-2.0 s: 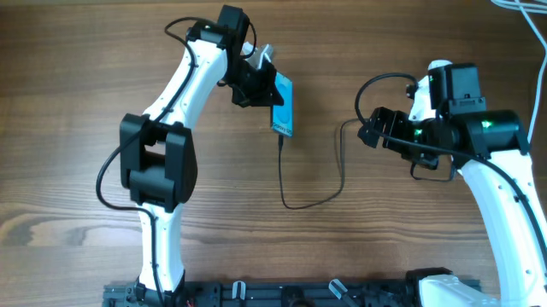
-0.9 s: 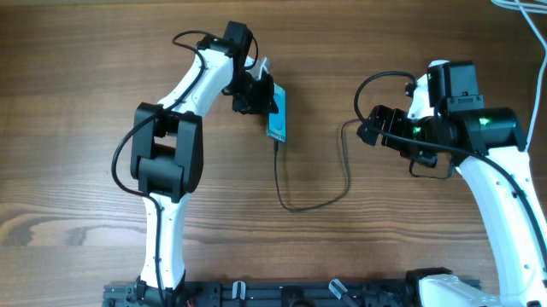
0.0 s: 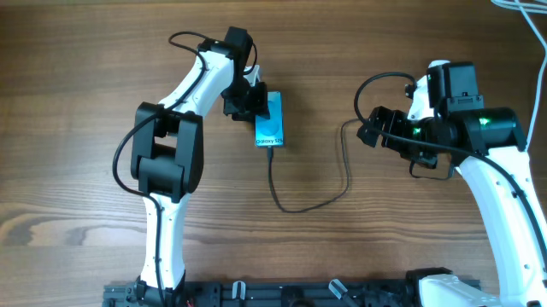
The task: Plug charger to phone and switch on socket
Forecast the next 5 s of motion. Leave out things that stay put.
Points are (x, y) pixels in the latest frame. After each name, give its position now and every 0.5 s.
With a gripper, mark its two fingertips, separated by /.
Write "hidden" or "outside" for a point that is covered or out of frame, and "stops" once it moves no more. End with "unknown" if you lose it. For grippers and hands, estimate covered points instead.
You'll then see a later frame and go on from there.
robot's left gripper: (256, 121)/(270, 118) (240, 122)/(275, 116) (211, 58)/(258, 56) stops
robot's right gripper: (360, 134)/(400, 149) (360, 129)/(399, 144) (395, 105)/(432, 126) (486, 84)/(517, 117) (485, 102)/(515, 131) (472, 96)/(500, 122) (463, 94)/(491, 119) (460, 96)/(488, 121) (459, 97)/(487, 123) (455, 101)/(482, 128) (463, 113)/(493, 144)

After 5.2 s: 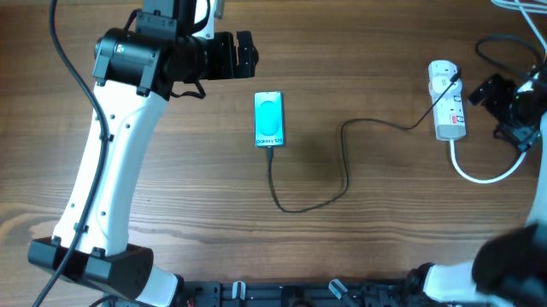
robot's left gripper: (210, 59)/(257, 56) (210, 59)/(257, 56) (210, 59)/(257, 56) (210, 59)/(257, 56) (210, 59)/(257, 56) (210, 59)/(257, 56) (210, 59)/(257, 56) (210, 59)/(257, 56) (210, 59)/(257, 56) (210, 59)/(257, 56) (205, 70)/(252, 67)
robot's right gripper: (473, 99)/(507, 132) (438, 146)/(487, 164) (433, 173)/(483, 191) (429, 174)/(479, 191) (385, 176)/(432, 164) (371, 175)/(417, 155) (378, 162)/(425, 149) (384, 161)/(431, 153) stops

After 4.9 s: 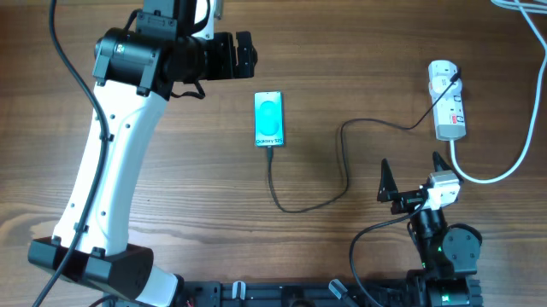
robot's left gripper: (208, 61)/(255, 58) (199, 111)/(245, 109) (188, 145)/(234, 145) (168, 168)/(212, 166) (164, 165)/(208, 169) (150, 155)/(195, 160) (141, 152)/(187, 156) (144, 163)/(188, 163) (136, 165)/(182, 162) stops

